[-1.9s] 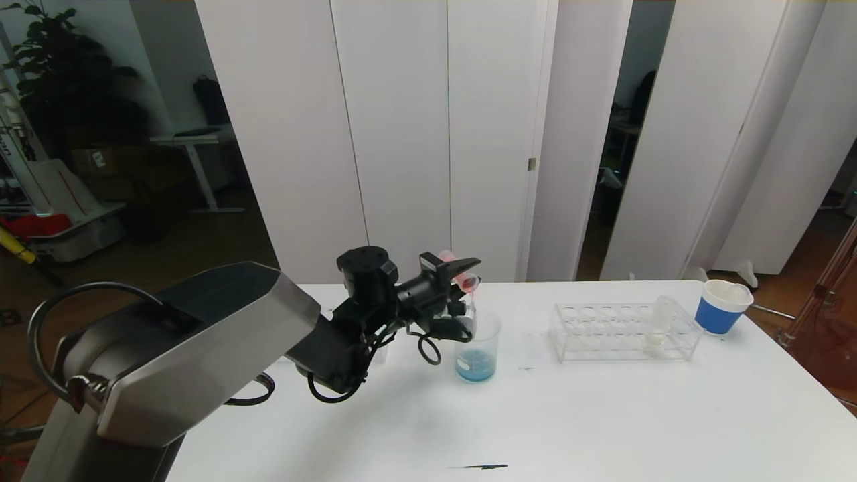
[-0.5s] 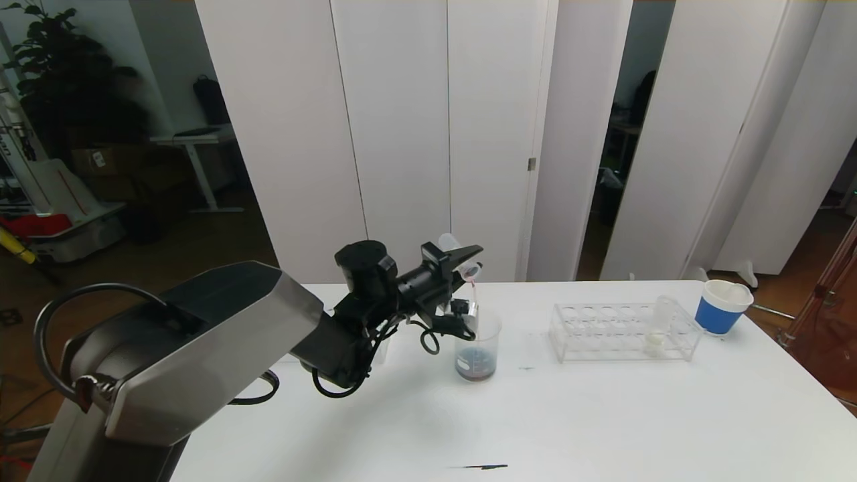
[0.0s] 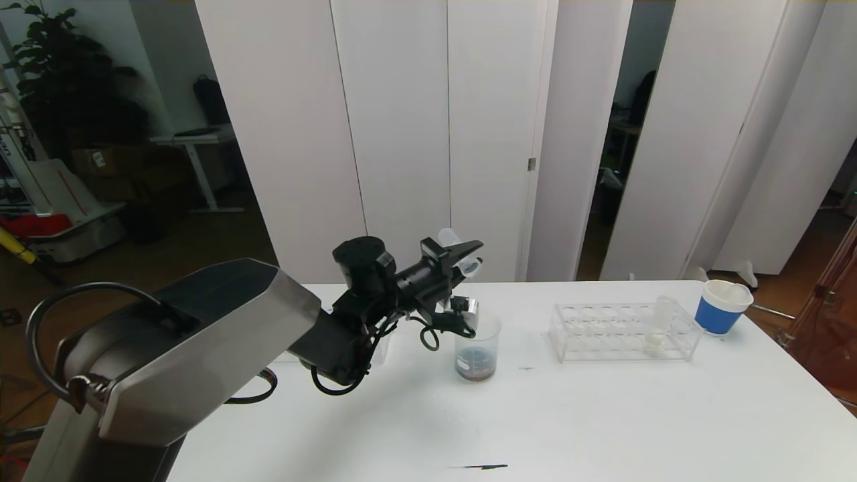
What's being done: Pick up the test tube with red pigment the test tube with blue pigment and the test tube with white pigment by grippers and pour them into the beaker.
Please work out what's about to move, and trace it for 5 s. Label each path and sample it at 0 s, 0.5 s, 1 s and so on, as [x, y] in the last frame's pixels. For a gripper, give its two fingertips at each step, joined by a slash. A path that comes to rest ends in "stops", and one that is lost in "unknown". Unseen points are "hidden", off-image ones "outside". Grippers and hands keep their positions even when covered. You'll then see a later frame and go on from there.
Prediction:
test tube with red pigment: [459, 252] [459, 250] [440, 245] [419, 239] [400, 234] hidden hidden [210, 238] [187, 253] [197, 271] [206, 288]
left gripper: [483, 242]/[473, 262] [485, 241]/[474, 261] [462, 237]/[449, 249] [438, 233]/[421, 236] [411, 231]/[391, 227] [361, 247]/[340, 247] [286, 234]/[262, 236] [225, 225]/[200, 229] [196, 235]/[171, 241] [206, 254]/[182, 259] [216, 272]/[193, 278]

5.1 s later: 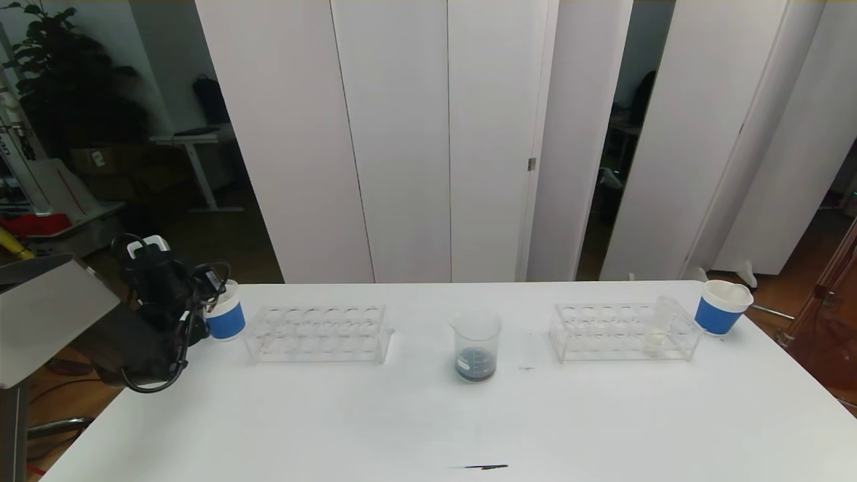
left gripper: [218, 277]/[195, 283] [223, 279]/[197, 285] [230, 263]/[179, 279] [221, 236]/[167, 251] [192, 201]/[134, 215] [140, 230]/[77, 247] [78, 289]/[13, 313] outside outside outside outside

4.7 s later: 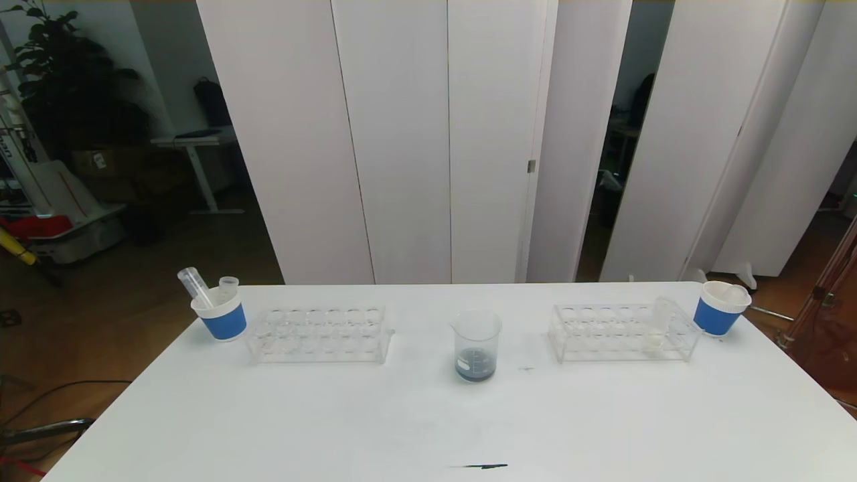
right gripper: outside outside outside outside outside outside outside [719, 259]/[766, 263] [697, 306]/[745, 307] [667, 308]/[715, 308] [639, 309]/[688, 307]

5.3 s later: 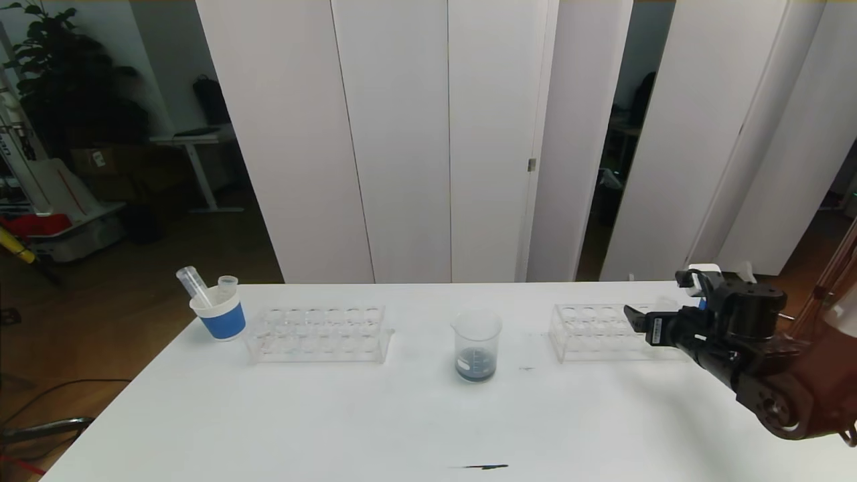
test tube with white pigment: [659, 327] [659, 327] [659, 327] [661, 319] [662, 286] [672, 232] [668, 162] [615, 170] [550, 202] [520, 238] [510, 258]
right gripper: [624, 308]/[674, 307] [628, 307]/[674, 305] [644, 307]/[668, 307] [646, 299]/[672, 299] [647, 265]/[674, 267] [656, 210]/[683, 211] [652, 139]/[680, 139] [594, 150]/[623, 146] [528, 188]/[556, 178] [497, 233]/[518, 217] [485, 261]/[494, 240]

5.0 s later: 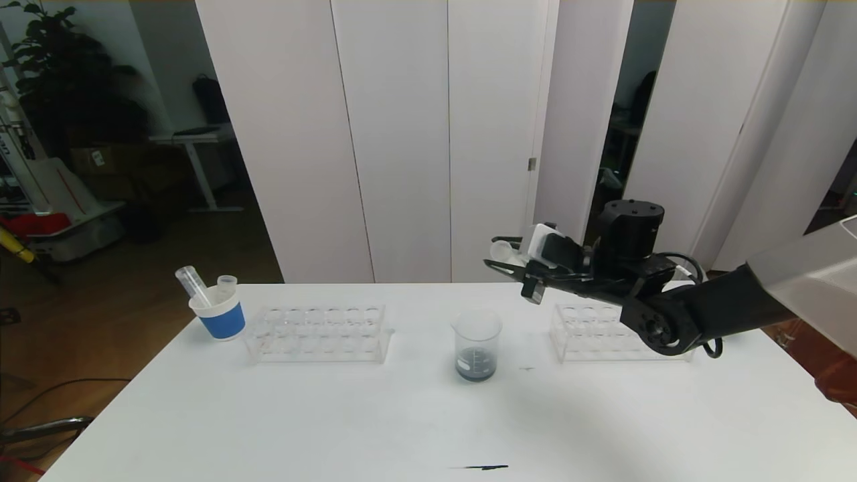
test tube with white pigment: [510, 258] [506, 259] [501, 260] [497, 259] [493, 257] [492, 250] [490, 243] [489, 235] [490, 228] hidden hidden
right gripper: [485, 261]/[494, 240] [483, 264]/[488, 243] [480, 268]/[482, 246] [478, 270]/[478, 249] [477, 270]/[474, 251] [475, 264]/[472, 246] [473, 259]/[470, 241] [473, 251]/[469, 234] [475, 239]/[473, 220] [495, 202]/[504, 185] [515, 181]/[534, 167]

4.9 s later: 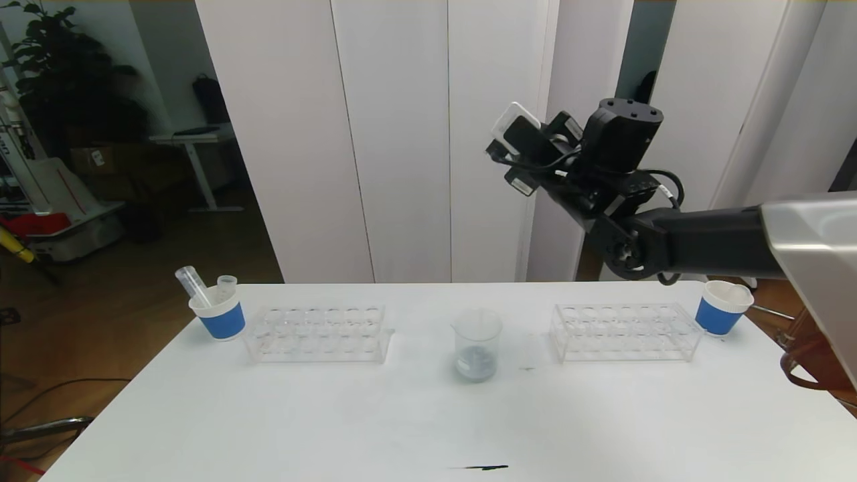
test tube with white pigment: hidden hidden [564, 226] [654, 211] [769, 196] [786, 209] [753, 252] [739, 275] [738, 284] [741, 289] [744, 294]
right gripper: [510, 175]/[528, 159] [529, 197]/[550, 189] [548, 218]/[573, 218] [641, 198]/[667, 203] [755, 181]/[781, 189] [773, 194]/[798, 203] [743, 236]/[766, 245] [728, 254]/[757, 265] [722, 254]/[765, 269] [743, 225]/[787, 240] [764, 195]/[810, 210]

